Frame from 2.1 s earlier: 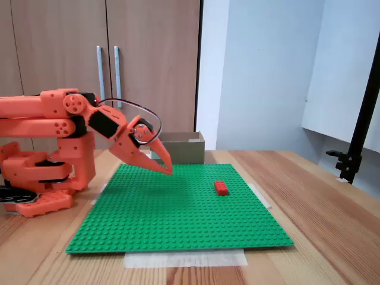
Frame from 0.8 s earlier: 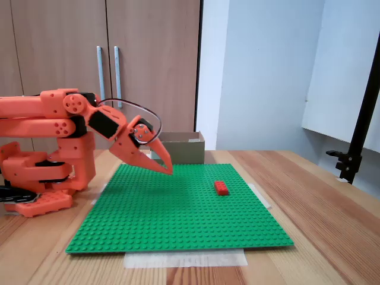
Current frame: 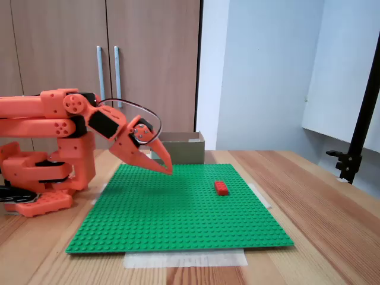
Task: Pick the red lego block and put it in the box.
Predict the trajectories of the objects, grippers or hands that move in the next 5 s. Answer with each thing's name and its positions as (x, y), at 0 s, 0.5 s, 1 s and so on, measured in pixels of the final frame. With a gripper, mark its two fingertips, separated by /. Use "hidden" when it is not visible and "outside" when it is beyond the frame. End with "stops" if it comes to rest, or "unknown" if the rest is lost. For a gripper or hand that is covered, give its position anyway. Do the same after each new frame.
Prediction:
gripper: (163, 191)/(164, 191) (163, 191)/(164, 191) (163, 191)/(164, 191) (163, 191)/(164, 191) (163, 191)/(164, 191) (163, 191)/(164, 191) (163, 191)/(164, 191) (163, 191)/(164, 191) (163, 191)/(164, 191) (163, 191)/(163, 191) (168, 180)/(168, 180)

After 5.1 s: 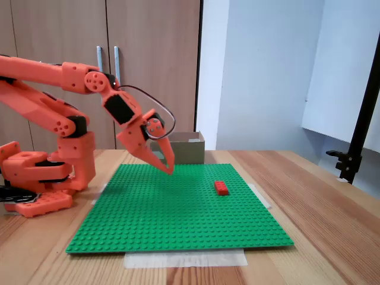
red lego block: (221, 188) (221, 188) (221, 188) (221, 188) (221, 188) (221, 188) (221, 188) (222, 187) (223, 186) (221, 160) (211, 123)
gripper: (173, 175)/(173, 175) (191, 166)/(192, 166) (205, 164)/(205, 163) (211, 174)/(223, 171) (213, 187)/(232, 185) (215, 190)/(234, 187) (216, 192)/(236, 189) (220, 191)/(231, 189) (222, 189)/(228, 188) (223, 163)/(229, 161) (212, 128)/(217, 125)

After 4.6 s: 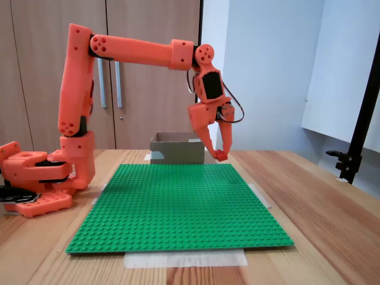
red lego block: (220, 156) (210, 118) (191, 107) (182, 114) (178, 120) hidden hidden hidden hidden hidden hidden
gripper: (220, 161)/(227, 159) (210, 123)/(215, 120) (191, 110)/(195, 107) (181, 116)/(185, 114) (177, 124)/(180, 121) (175, 126)/(180, 122) (177, 123)/(183, 119) (177, 116)/(181, 112) (191, 110)/(191, 110) (193, 129)/(193, 129) (187, 149)/(187, 149)

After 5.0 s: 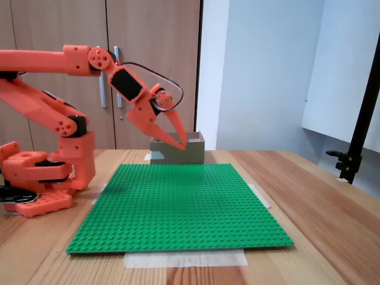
gripper: (187, 149)/(187, 149) (177, 166)/(177, 166) (167, 181)/(167, 181) (163, 188)/(163, 188) (163, 188)/(163, 188) (161, 193)/(161, 192) stops

